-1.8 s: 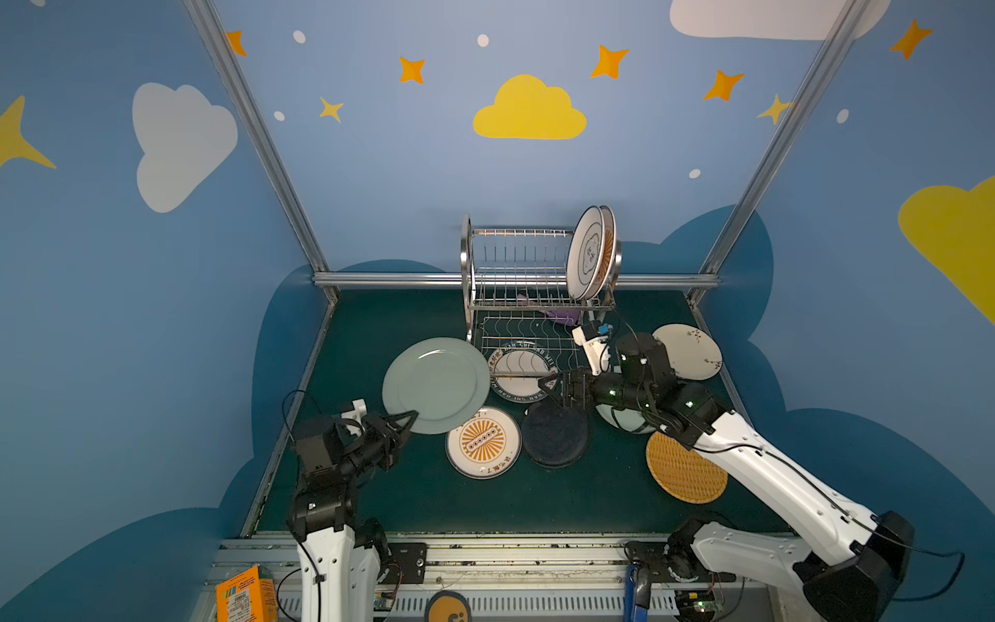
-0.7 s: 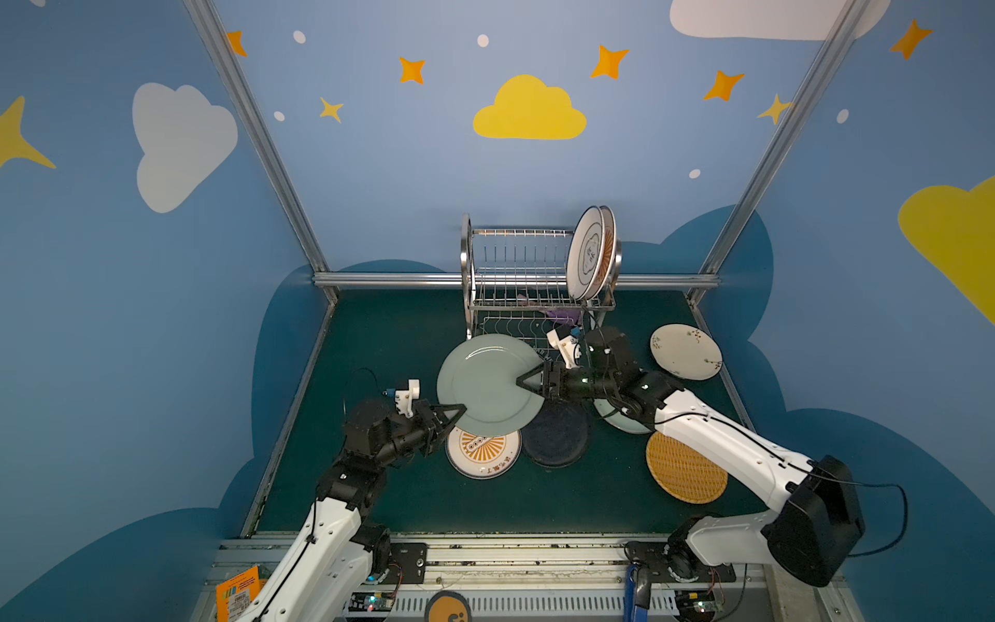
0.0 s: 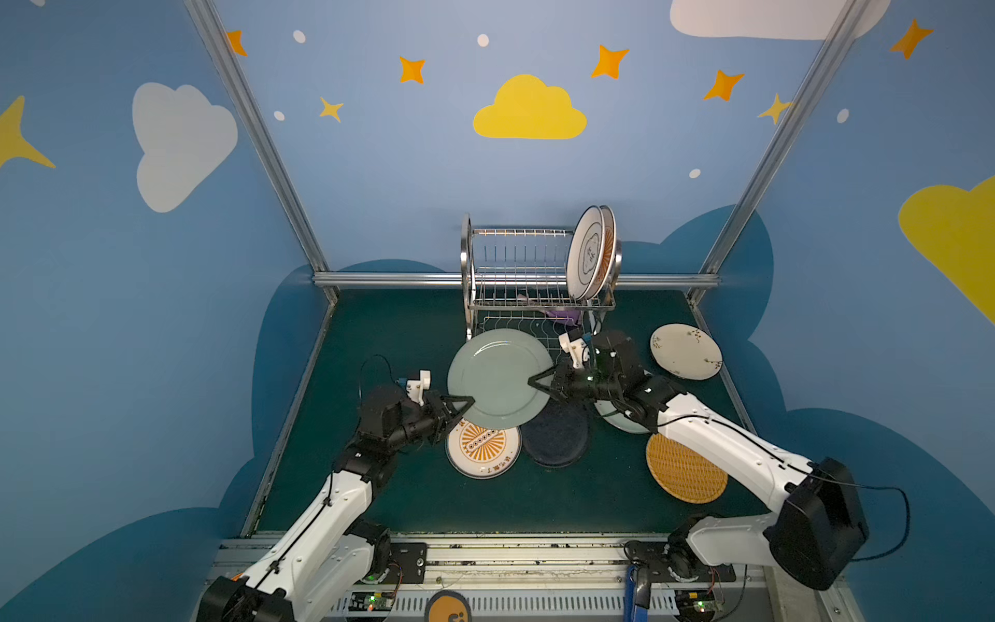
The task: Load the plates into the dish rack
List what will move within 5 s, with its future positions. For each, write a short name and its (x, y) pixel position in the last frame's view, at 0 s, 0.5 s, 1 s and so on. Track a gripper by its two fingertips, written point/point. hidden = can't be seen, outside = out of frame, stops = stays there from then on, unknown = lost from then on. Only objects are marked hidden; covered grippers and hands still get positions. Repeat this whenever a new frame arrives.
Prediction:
large pale green plate: (501, 378) (524, 386) (518, 353) (533, 257) (551, 215) (571, 206) (573, 218) (571, 231) (571, 240) stops
robot's left gripper: (473, 405)/(474, 403) (438, 392)/(456, 376) (427, 405)/(449, 400) (422, 412)/(445, 412) (421, 412)/(444, 413) (421, 412)/(444, 412) (420, 411)/(442, 409) stops
robot's right gripper: (528, 382)/(529, 383) (550, 389)/(552, 390) (549, 357)/(551, 357) (567, 272)/(569, 272) (578, 230)/(581, 230) (587, 217)/(590, 217) (588, 225)/(591, 225) (583, 237)/(586, 237) (580, 247)/(582, 247) (579, 251)/(582, 251) (581, 254)/(583, 255)

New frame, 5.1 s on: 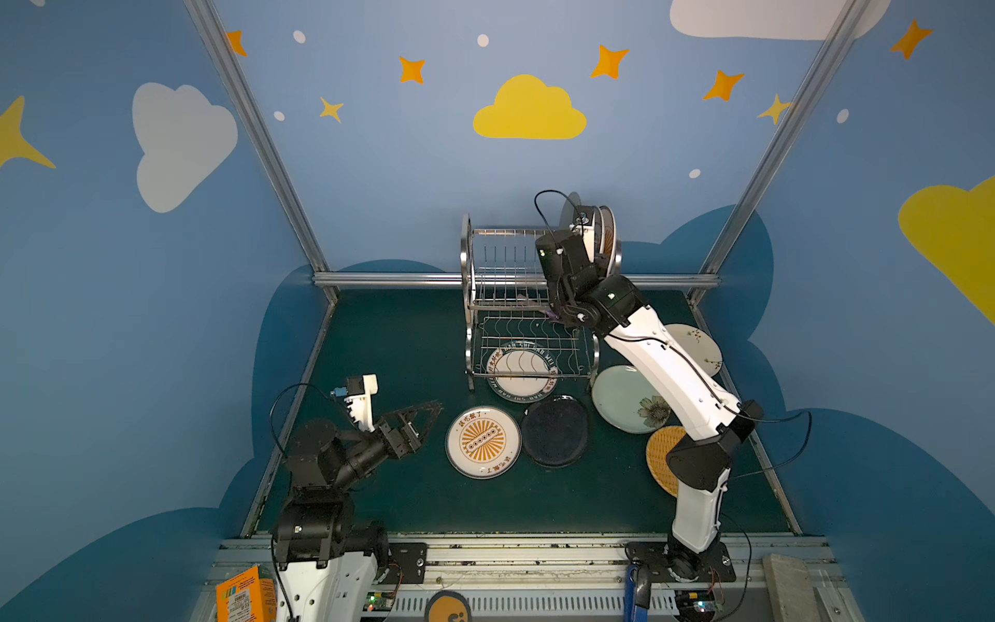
robot's left gripper: (417, 409)/(439, 405) (417, 409)/(439, 405) (417, 409)/(438, 405) (417, 408)/(438, 405) (417, 408)/(438, 404) (420, 410)/(442, 403) (431, 454)/(450, 431) (440, 471)/(455, 450) (450, 461)/(460, 447) (455, 454)/(461, 446) (455, 453)/(458, 450)
robot's right gripper: (582, 255)/(584, 255) (582, 253)/(586, 253) (578, 252)/(590, 253) (576, 249)/(596, 250) (573, 246)/(601, 248) (573, 249)/(615, 251) (584, 340)/(626, 329) (555, 410)/(582, 400) (547, 418)/(570, 411) stops

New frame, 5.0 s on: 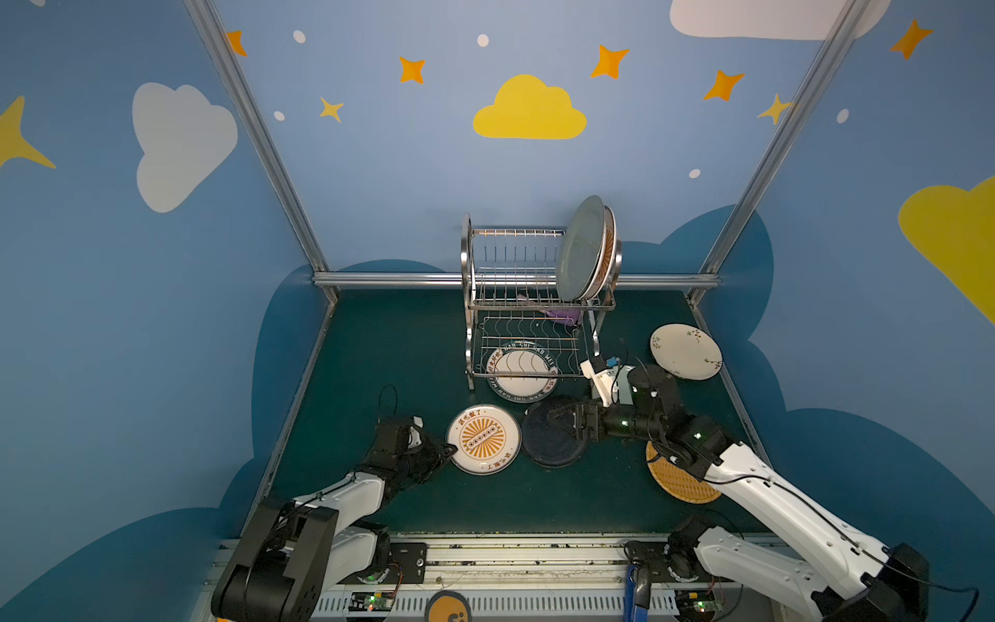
white plate with orange sunburst: (483, 440) (480, 429) (494, 417) (510, 418) (513, 414) (534, 394) (558, 344) (558, 267) (555, 232) (559, 215) (563, 230)
robot's left gripper: (455, 453)/(458, 450) (453, 444)/(453, 444) (463, 433)/(463, 433) (478, 432)/(478, 432) (479, 426)/(480, 425) (448, 414)/(472, 401) (413, 427)/(450, 419) (405, 429)/(440, 426) stops
robot's right gripper: (549, 416)/(571, 411) (548, 417)/(570, 413) (537, 415)/(556, 417) (535, 415)/(543, 418) (543, 418)/(544, 418) (563, 408)/(564, 409) (589, 362)/(590, 362) (582, 283)/(584, 284) (581, 243)/(583, 243) (575, 239)/(577, 240) (577, 247)/(579, 247)

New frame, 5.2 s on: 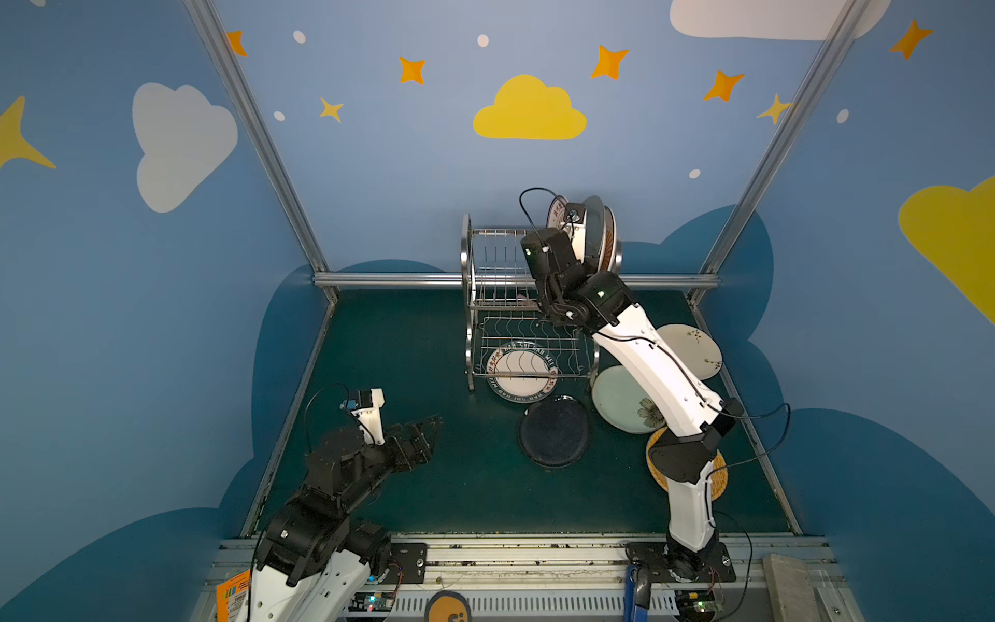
white plate with orange sunburst: (561, 238) (563, 244) (562, 249) (560, 253) stops
robot's right gripper: (575, 251)/(576, 251) (576, 255)/(577, 256) (573, 260)/(574, 260) (570, 264)/(572, 264) (562, 265)/(566, 266) (558, 268)/(565, 269) (555, 268)/(568, 270) (554, 259)/(579, 262) (551, 256)/(590, 259) (574, 281)/(624, 280) (594, 382)/(632, 372)

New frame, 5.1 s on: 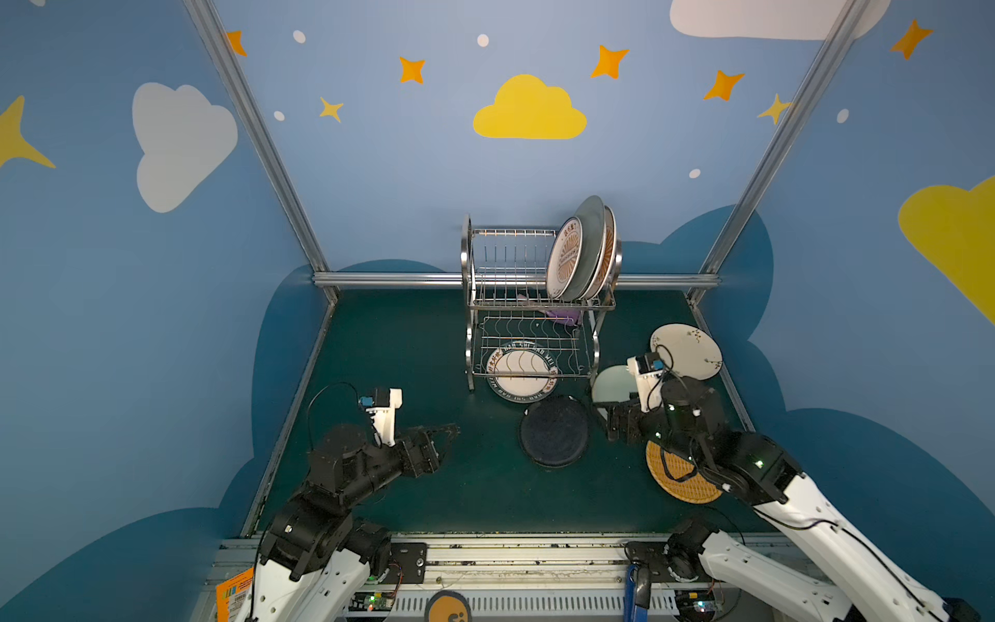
robot's left gripper: (426, 429)/(456, 429) (438, 433)/(467, 435) (440, 433)/(468, 435) (440, 433)/(467, 436) (439, 433)/(467, 436) (439, 433)/(467, 435) (467, 443)/(496, 447) (514, 441)/(544, 476) (547, 457)/(560, 496) (556, 453)/(564, 478) (555, 454)/(559, 467)
robot's right gripper: (594, 403)/(630, 395) (590, 434)/(617, 441) (583, 428)/(605, 437) (578, 425)/(589, 431) (578, 428)/(583, 430) (574, 433)/(575, 434) (573, 445)/(574, 446) stops

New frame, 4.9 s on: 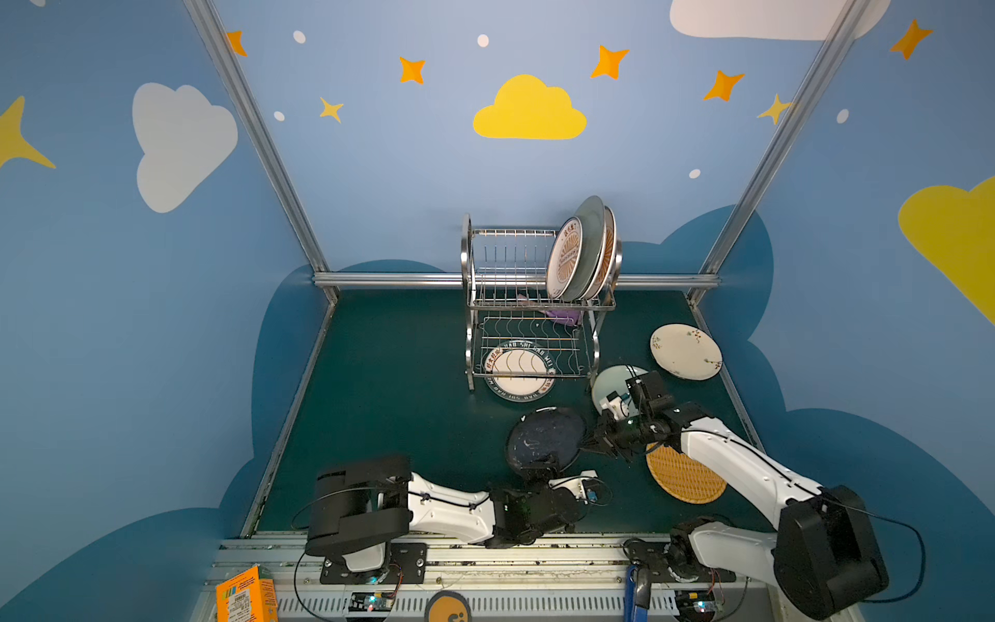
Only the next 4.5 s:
dark navy plate: (544, 442) (544, 440) (540, 444) (537, 411) (536, 336) (535, 276) (535, 255) (540, 256) stops
robot's left gripper: (555, 454)/(559, 467) (557, 455)/(558, 458) (553, 456)/(554, 459) (528, 450)/(530, 452) (513, 351)/(516, 352) (538, 238)/(541, 238) (537, 224)/(539, 224) (542, 225)/(545, 224) stops
robot's right gripper: (578, 445)/(578, 446) (577, 442)/(577, 443) (563, 414)/(580, 429) (579, 369)/(601, 382) (582, 393)/(605, 393) (553, 413)/(575, 402) (544, 419)/(566, 407) (538, 422)/(560, 408) stops

